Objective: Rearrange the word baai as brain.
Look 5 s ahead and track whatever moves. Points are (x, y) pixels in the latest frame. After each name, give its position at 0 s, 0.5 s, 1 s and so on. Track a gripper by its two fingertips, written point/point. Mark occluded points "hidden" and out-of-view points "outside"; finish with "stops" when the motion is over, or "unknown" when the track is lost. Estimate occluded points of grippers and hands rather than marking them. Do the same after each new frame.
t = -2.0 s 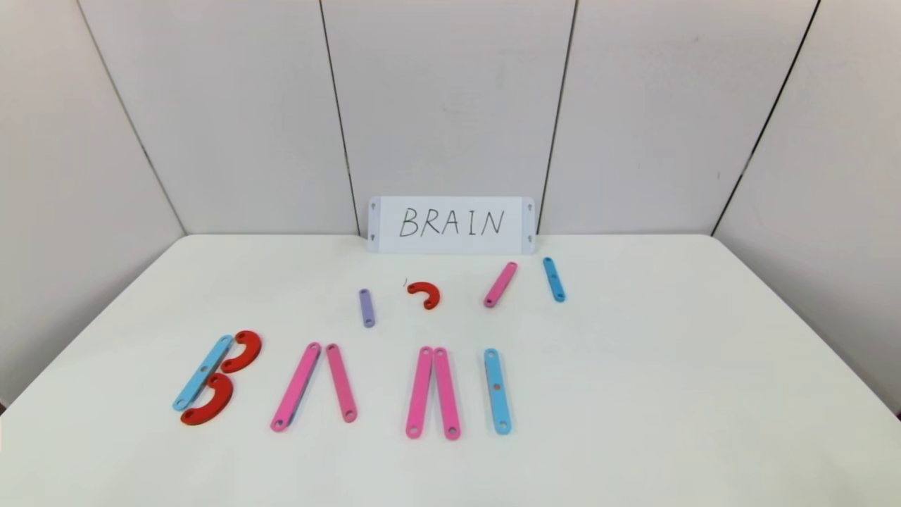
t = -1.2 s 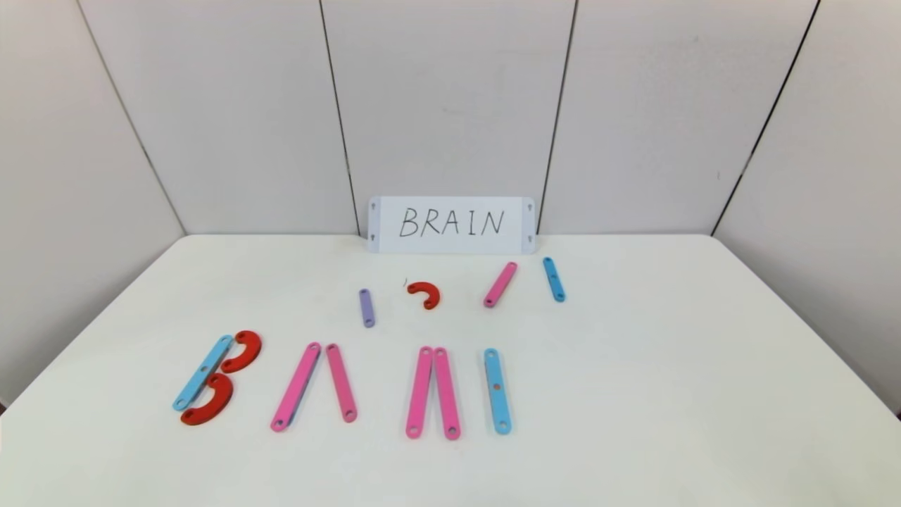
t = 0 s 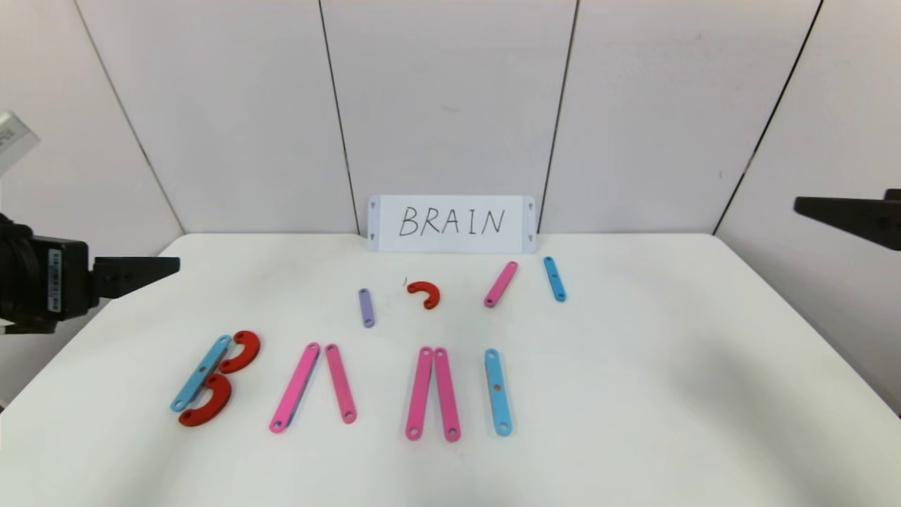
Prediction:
long pink strip with blue underside: (296, 387) (296, 387) (296, 387) (296, 387) (293, 384) (289, 376) (284, 369) (271, 317) (275, 265) (288, 272) (290, 284)
robot's left gripper: (97, 256)/(181, 266) (194, 308)/(257, 334) (230, 349)/(289, 373) (251, 365)/(309, 384) (263, 371)/(311, 387) (284, 380)/(294, 383) (283, 369)/(292, 371) (268, 307)/(277, 310) (274, 256)/(282, 258) (287, 271)/(295, 273) (288, 283)/(295, 285)
robot's right gripper: (792, 207)/(876, 203) (671, 272)/(740, 260) (634, 293)/(699, 279) (630, 301)/(694, 287) (630, 304)/(694, 289) (631, 305)/(694, 290) (630, 307)/(693, 291) (630, 307)/(694, 292) (628, 311)/(691, 294) stops

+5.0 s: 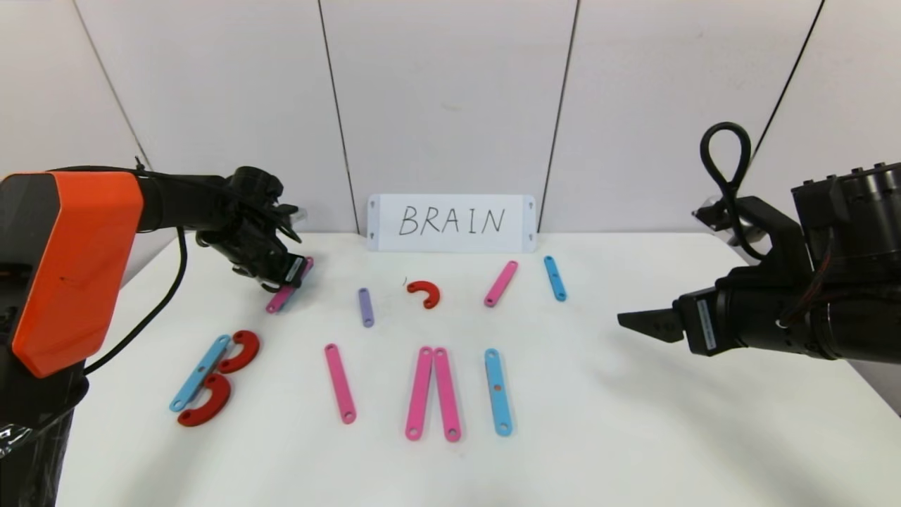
medium pink strip: (341, 383) (341, 383) (341, 383) (341, 383) (341, 383) (341, 383) (341, 383) (341, 383) (335, 388) (347, 341) (363, 286)
robot's left gripper: (288, 283)/(295, 285) (279, 283)/(301, 289) (256, 274)/(304, 285) (237, 284)/(301, 283) (251, 340)/(328, 330) (262, 376)/(339, 363) (288, 373)/(359, 360) (297, 380)/(356, 369) (323, 378)/(335, 376) (323, 360)/(333, 358) (340, 275)/(349, 274)

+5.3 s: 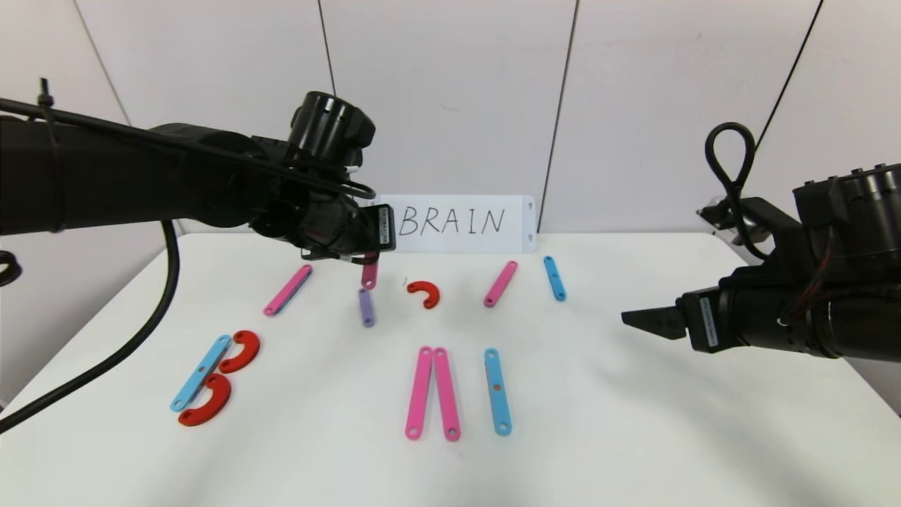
medium pink strip: (372, 256) (434, 266) (456, 280) (462, 289) (466, 295) stops
robot's left gripper: (372, 241)/(381, 240) (437, 251)/(445, 250) (455, 272)/(462, 272) (459, 286)/(466, 286) (455, 286)/(477, 287) (443, 282)/(493, 284) (430, 270)/(482, 274) (373, 240)/(425, 245) (298, 254)/(351, 266) (253, 259)/(303, 272) (255, 272)/(302, 281)
robot's right gripper: (634, 312)/(698, 299) (637, 290)/(703, 280) (639, 293)/(704, 282) (638, 294)/(703, 284) (638, 296)/(703, 285) (638, 295)/(703, 285) (639, 296)/(704, 286) (638, 297)/(703, 286) (636, 302)/(700, 290) stops

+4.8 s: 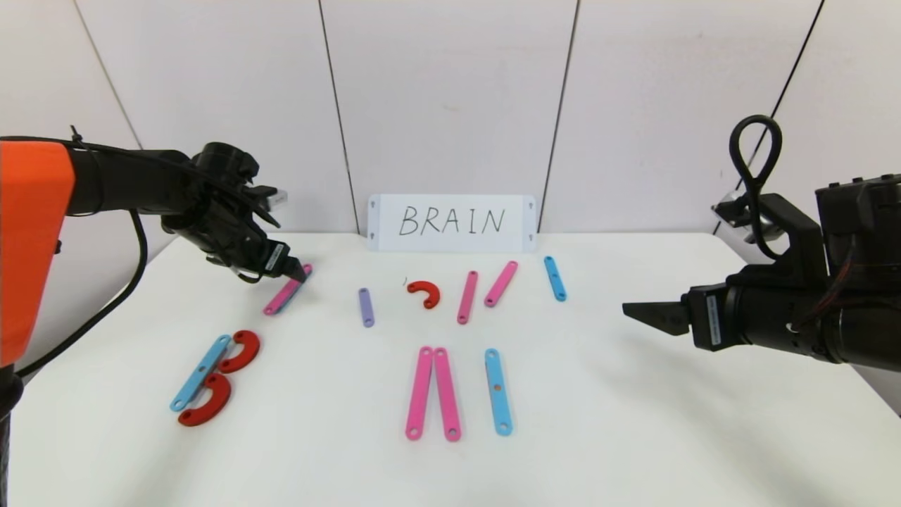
long pink strip with blue underside: (287, 290) (287, 290) (287, 290) (280, 288) (275, 286) (268, 300) (271, 342) (283, 363) (292, 373) (296, 383) (298, 389)
robot's left gripper: (252, 267)/(301, 278) (259, 281)/(306, 289) (268, 283)/(298, 288) (279, 286)/(286, 287) (274, 278)/(282, 278) (265, 300)/(275, 299) (267, 344)/(277, 344) (287, 364)/(297, 365) (291, 371)/(301, 372) (292, 377)/(303, 378) (274, 377)/(323, 378)

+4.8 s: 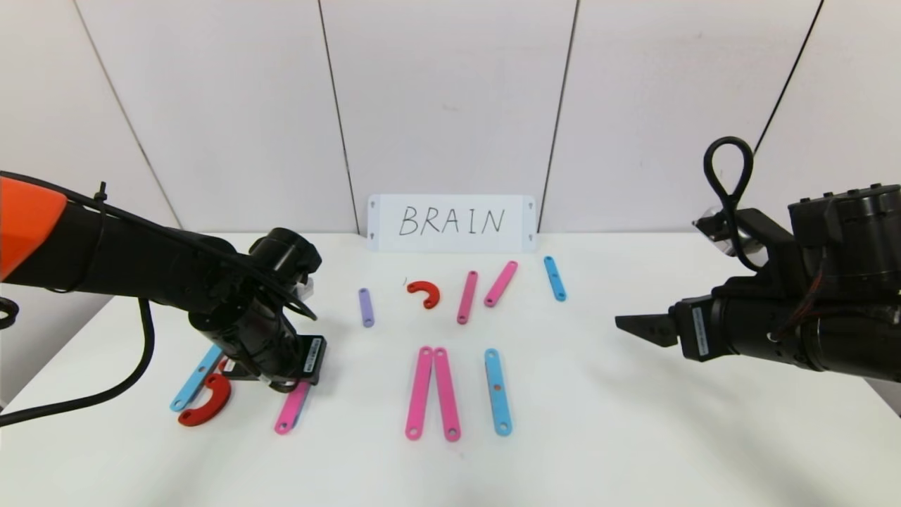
robot's left gripper: (284, 377)/(313, 378) (266, 376)/(331, 378) (265, 374)/(332, 376) (273, 326)/(340, 327) (320, 275)/(386, 278) (361, 271)/(420, 272) (386, 278)/(441, 276) (394, 290)/(447, 288) (395, 294)/(448, 292) (409, 296)/(435, 295) (417, 298)/(425, 297)
robot's right gripper: (627, 318)/(690, 304) (627, 318)/(690, 304) (627, 318)/(690, 304) (627, 317)/(690, 303) (629, 315)/(693, 302) (631, 307)/(695, 295) (632, 308)/(696, 295) (629, 299)/(693, 286) stops

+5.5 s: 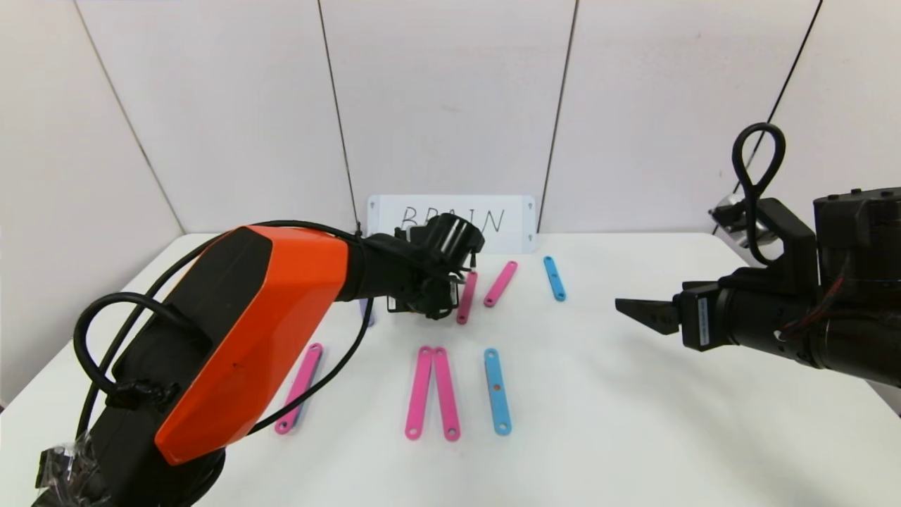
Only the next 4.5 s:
small red curved piece: hidden hidden hidden (392, 289) (356, 312) (339, 334) (334, 354) (334, 361) stops
robot's left gripper: (416, 297)/(424, 297) (414, 290)/(422, 290) (410, 280)/(418, 280) (389, 282)/(398, 282) (355, 305)/(364, 308) (343, 336)/(352, 339) (341, 351)/(350, 354) (339, 357)/(348, 360) stops

